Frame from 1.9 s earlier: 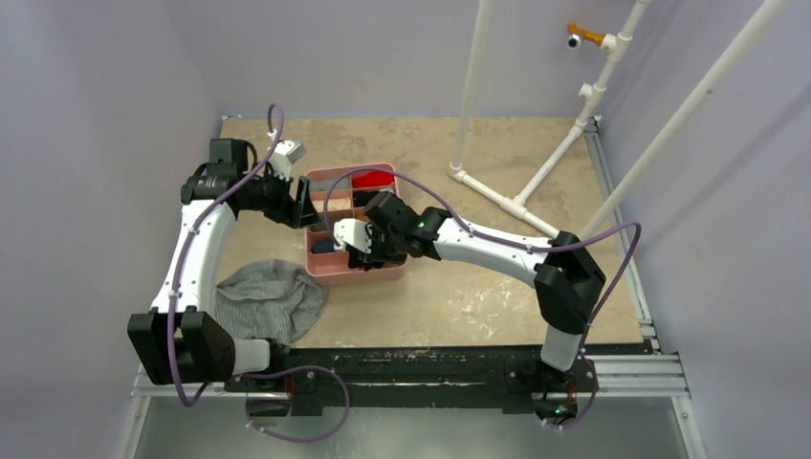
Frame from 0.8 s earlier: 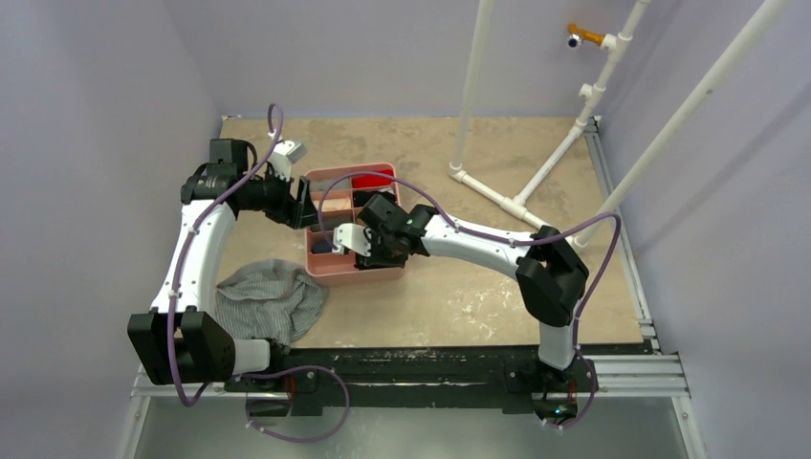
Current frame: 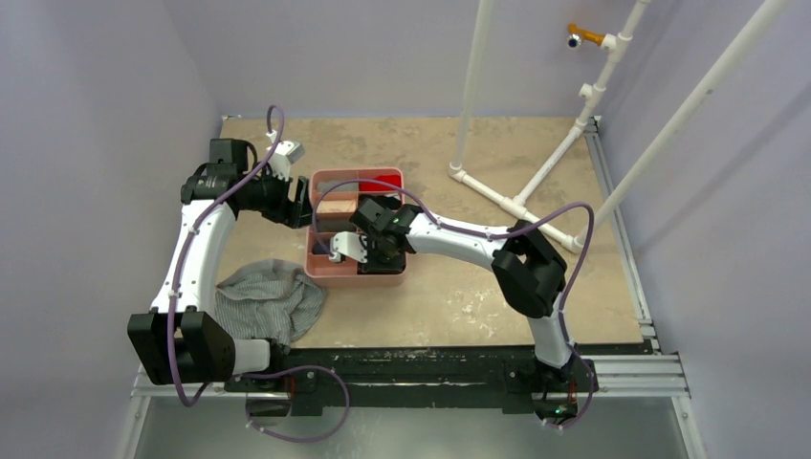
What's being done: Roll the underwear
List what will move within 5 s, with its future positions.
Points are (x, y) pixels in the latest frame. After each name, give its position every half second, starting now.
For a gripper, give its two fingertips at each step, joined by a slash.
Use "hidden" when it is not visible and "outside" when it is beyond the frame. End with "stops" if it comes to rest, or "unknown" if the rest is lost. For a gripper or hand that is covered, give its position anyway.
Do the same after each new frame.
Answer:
grey striped underwear: (269, 302) (269, 302) (269, 302) (269, 302) (269, 302) (269, 302) (269, 302) (269, 302) (268, 301) (265, 294) (262, 286)
pink divided organizer box: (356, 226) (356, 226) (357, 226) (357, 226) (357, 226) (357, 226) (357, 226) (357, 226) (356, 225) (344, 209) (331, 194)
black rolled underwear: (381, 266) (381, 266) (381, 266) (381, 266) (381, 266) (381, 266) (381, 266) (381, 266) (380, 265) (366, 247) (352, 230)
robot's left gripper: (297, 211)/(317, 219) (296, 211)/(316, 219) (296, 213)/(316, 221) (294, 208)/(314, 216) (293, 208)/(314, 216) (291, 209)/(312, 217) (286, 207)/(310, 216) (293, 217)/(313, 221) (312, 213)/(318, 214) (310, 196)/(312, 196) (286, 167)/(288, 166)
robot's right gripper: (387, 271)/(387, 265) (388, 271)/(388, 266) (386, 274)/(386, 264) (383, 276)/(383, 255) (383, 273)/(383, 256) (387, 276)/(387, 262) (383, 264)/(385, 242) (412, 236)/(418, 214) (432, 249)/(439, 230) (441, 244)/(449, 225) (442, 245)/(451, 226)

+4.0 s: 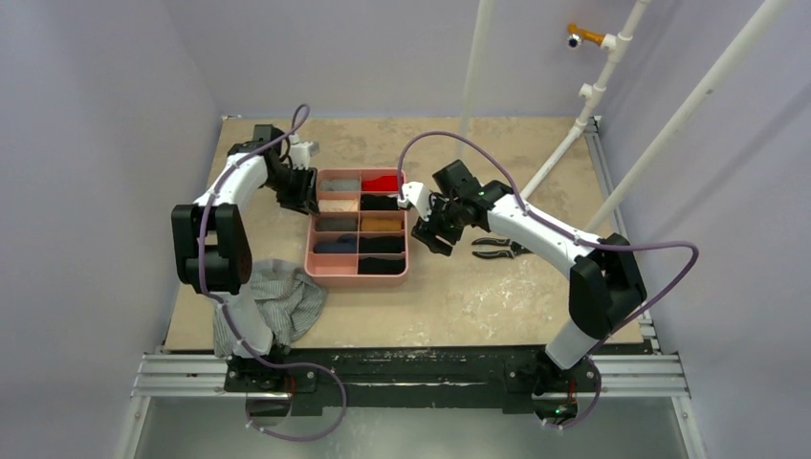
grey striped underwear: (269, 302) (265, 294) (262, 287) (260, 283) (261, 283) (262, 283) (257, 277) (268, 258) (274, 253) stops
pink divided organizer box: (357, 226) (345, 210) (332, 195) (322, 188) (324, 194) (327, 200) (326, 195) (341, 170) (356, 166) (370, 167) (371, 167)
black rolled underwear: (381, 266) (367, 249) (353, 231) (348, 220) (354, 223) (359, 227) (341, 232) (366, 199) (381, 196) (394, 199) (395, 199)
robot's left gripper: (311, 213)/(318, 214) (312, 198)/(313, 198) (288, 169)/(289, 169) (276, 185)/(278, 185) (235, 213)/(266, 212) (280, 216)/(291, 214) (290, 185)/(290, 185) (302, 171)/(302, 171) (316, 165)/(316, 164) (331, 163)/(334, 161) (311, 160)/(333, 150)

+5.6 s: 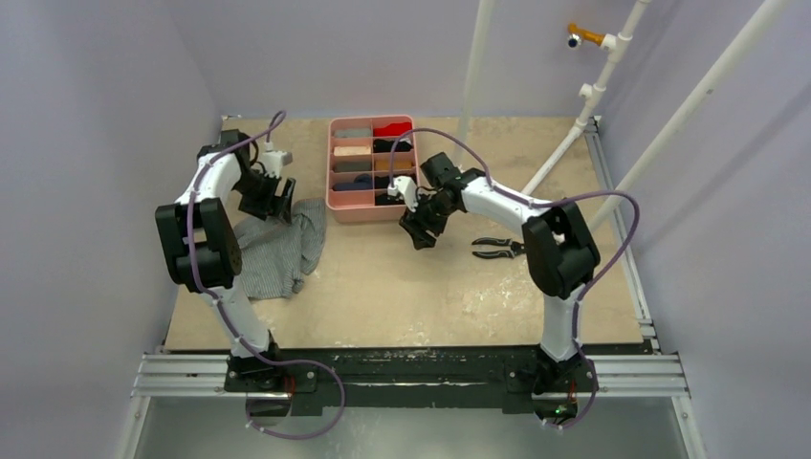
grey striped underwear: (275, 252) (275, 252) (298, 273) (334, 282) (372, 288) (409, 293) (409, 293) (409, 293) (416, 276) (423, 257) (407, 268)
robot's left gripper: (268, 219)/(290, 224) (274, 239)/(277, 240) (317, 255)/(317, 255) (418, 259)/(419, 261) (402, 250)/(407, 267) (415, 257)/(418, 271) (418, 257)/(424, 270) (421, 261)/(424, 267) (419, 267)/(419, 267) (425, 202)/(425, 202) (389, 224)/(389, 224)
robot's right gripper: (415, 247)/(420, 232) (389, 235)/(395, 221) (400, 229)/(408, 214) (461, 218)/(473, 206) (462, 232)/(474, 220) (450, 249)/(460, 239) (450, 248)/(460, 238) (450, 248)/(460, 238) (452, 247)/(461, 237) (454, 224)/(465, 213) (465, 207)/(478, 195)

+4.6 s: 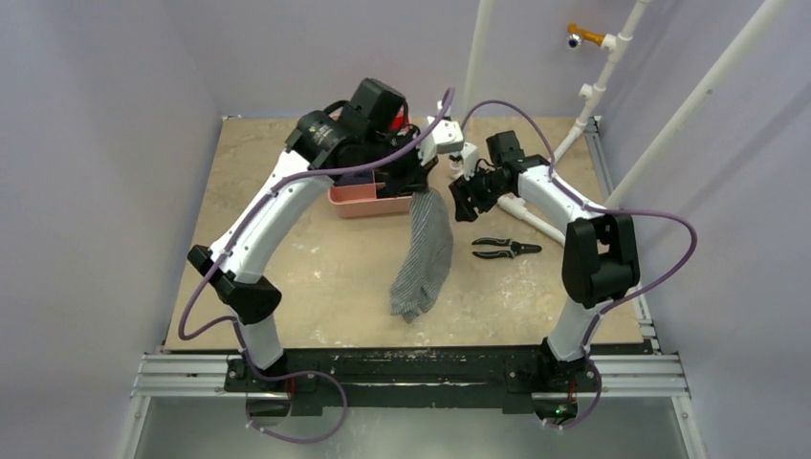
grey striped underwear: (424, 255) (404, 270) (384, 285) (380, 286) (375, 288) (374, 287) (376, 253) (382, 231) (396, 270) stops
robot's left gripper: (427, 188)/(427, 188) (385, 242)/(385, 242) (351, 303)/(351, 303) (334, 315)/(334, 315) (323, 323)/(323, 323) (321, 321)/(321, 321) (316, 305)/(316, 305) (318, 223)/(318, 223) (335, 314)/(336, 321) (326, 296)/(332, 313) (320, 271)/(332, 285)
robot's right gripper: (456, 218)/(468, 207) (465, 209)/(478, 198) (446, 226)/(456, 215) (381, 237)/(387, 224) (359, 248)/(365, 232) (352, 241)/(357, 230) (371, 225)/(371, 225) (421, 165)/(421, 165) (463, 275)/(470, 257) (450, 268)/(457, 249) (433, 278)/(437, 262)

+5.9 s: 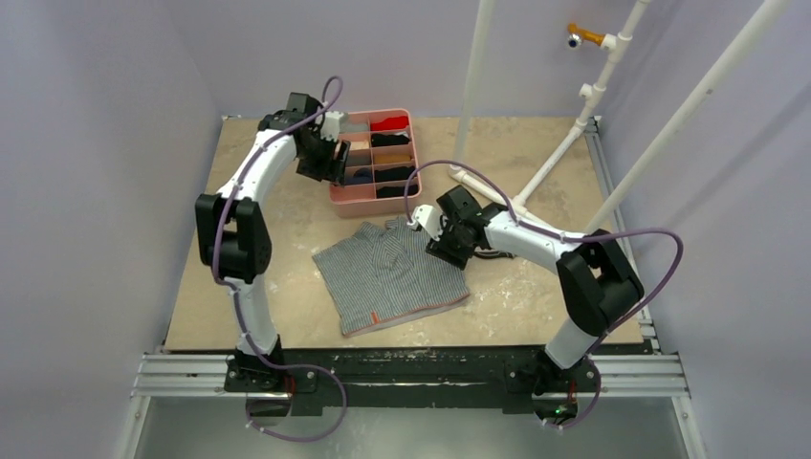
grey striped underwear: (392, 275) (392, 275) (392, 275) (392, 275) (392, 275) (392, 275) (392, 275) (392, 275) (392, 275) (397, 271) (408, 262)
pink divided organizer box: (374, 161) (377, 159) (389, 148) stops
black rolled underwear: (397, 191) (399, 189) (411, 178) stops
robot's left gripper: (323, 180)/(343, 185) (335, 184)/(347, 184) (350, 166)/(358, 164) (340, 166)/(363, 161) (308, 197)/(332, 207) (299, 245)/(316, 257) (305, 250)/(319, 257) (313, 255)/(323, 260) (315, 257)/(326, 263) (310, 256)/(325, 264) (308, 254)/(323, 269)
robot's right gripper: (452, 262)/(458, 247) (453, 255)/(460, 240) (471, 242)/(482, 227) (459, 251)/(468, 236) (442, 273)/(447, 258) (410, 303)/(409, 284) (360, 330)/(358, 311) (341, 343)/(338, 324) (343, 339)/(342, 332) (375, 335)/(375, 335) (413, 310)/(413, 310)

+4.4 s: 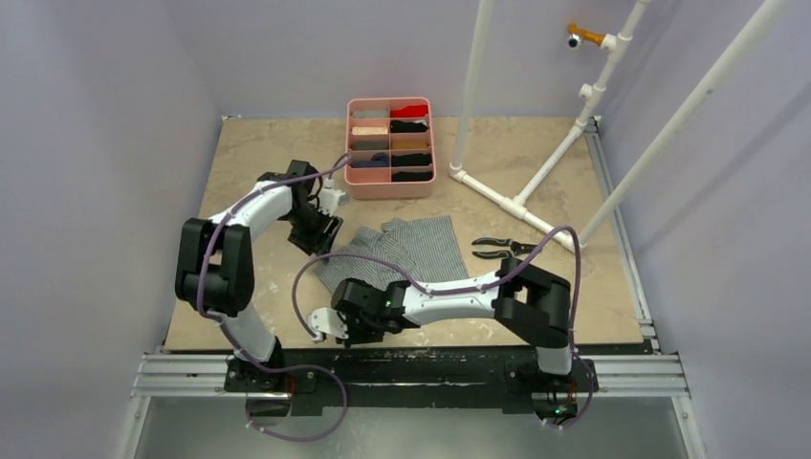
grey striped underwear: (394, 274) (405, 263) (415, 260) (421, 258) (421, 258) (421, 258) (421, 257) (418, 256) (402, 268) stops
robot's left gripper: (314, 256)/(327, 262) (305, 251)/(322, 265) (326, 253)/(338, 275) (358, 273)/(360, 297) (370, 293)/(369, 309) (369, 298)/(369, 304) (366, 299)/(366, 299) (348, 286)/(348, 286) (314, 287)/(314, 287) (323, 264)/(323, 264) (356, 226)/(356, 226)
robot's right gripper: (360, 337)/(359, 336) (403, 314)/(403, 314) (421, 294)/(421, 294) (425, 267)/(425, 267) (427, 268)/(427, 268) (428, 267)/(428, 267) (430, 269)/(430, 269) (414, 293)/(414, 293) (392, 307)/(392, 307) (405, 279)/(405, 279) (429, 267)/(429, 267)

